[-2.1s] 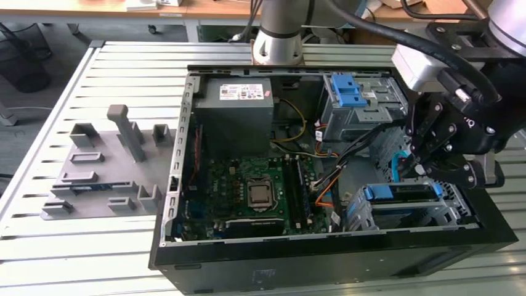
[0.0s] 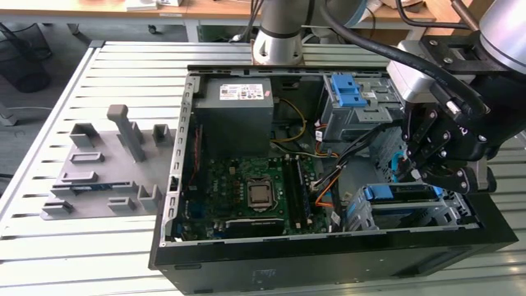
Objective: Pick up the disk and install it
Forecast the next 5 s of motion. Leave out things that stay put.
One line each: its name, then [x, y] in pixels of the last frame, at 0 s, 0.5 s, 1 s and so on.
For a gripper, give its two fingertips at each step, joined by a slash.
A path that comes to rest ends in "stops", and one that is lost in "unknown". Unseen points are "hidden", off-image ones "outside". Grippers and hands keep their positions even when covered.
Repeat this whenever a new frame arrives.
gripper: [405, 177]/[405, 177] [417, 177]/[417, 177] [432, 176]/[432, 176] [442, 176]/[442, 176] [443, 172]/[443, 173] [435, 163]/[436, 164] [434, 164]/[434, 165] [431, 163]/[434, 170] [427, 164]/[433, 174] stops

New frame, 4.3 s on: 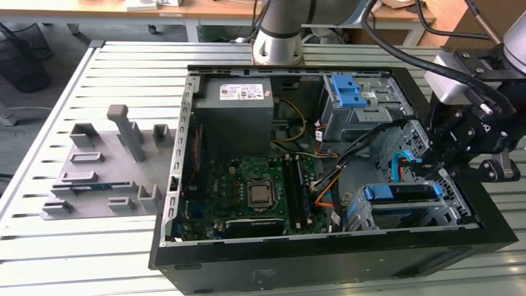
gripper: [426, 163]/[433, 177] [424, 164]/[431, 178] [426, 168]/[428, 173] [427, 172]/[429, 176] [426, 174]/[427, 178] [424, 177]/[426, 180] [420, 178]/[422, 182] stops

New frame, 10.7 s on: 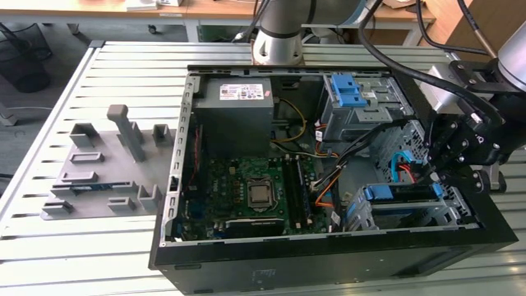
gripper: [425, 180]/[425, 180] [425, 180]/[425, 180] [425, 180]/[425, 180] [425, 180]/[425, 180] [426, 178]/[427, 178] [431, 173]/[431, 173] [436, 166]/[436, 166] [440, 161]/[440, 161] [437, 159]/[437, 160] [425, 159]/[425, 160] [419, 155]/[420, 156]

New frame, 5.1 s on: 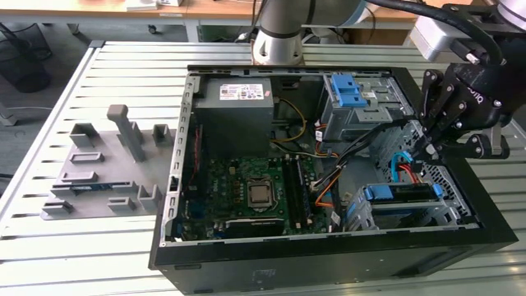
gripper: [420, 156]/[420, 156] [421, 160]/[421, 161] [419, 157]/[422, 164] [417, 157]/[421, 166] [415, 159]/[420, 167] [414, 161]/[418, 170] [413, 161]/[415, 165] [409, 153]/[410, 156] [407, 157]/[409, 161] [407, 166]/[408, 170] [408, 172]/[409, 176]

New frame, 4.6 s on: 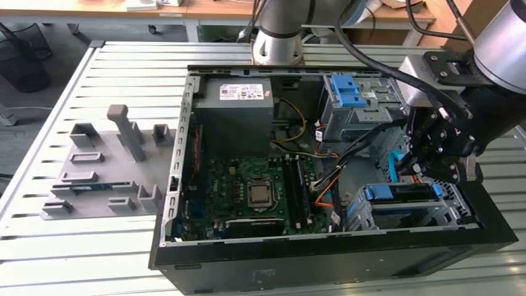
gripper: [407, 168]/[409, 172] [408, 172]/[409, 176] [408, 174]/[409, 178] [408, 177]/[409, 181] [408, 179]/[409, 183] stops

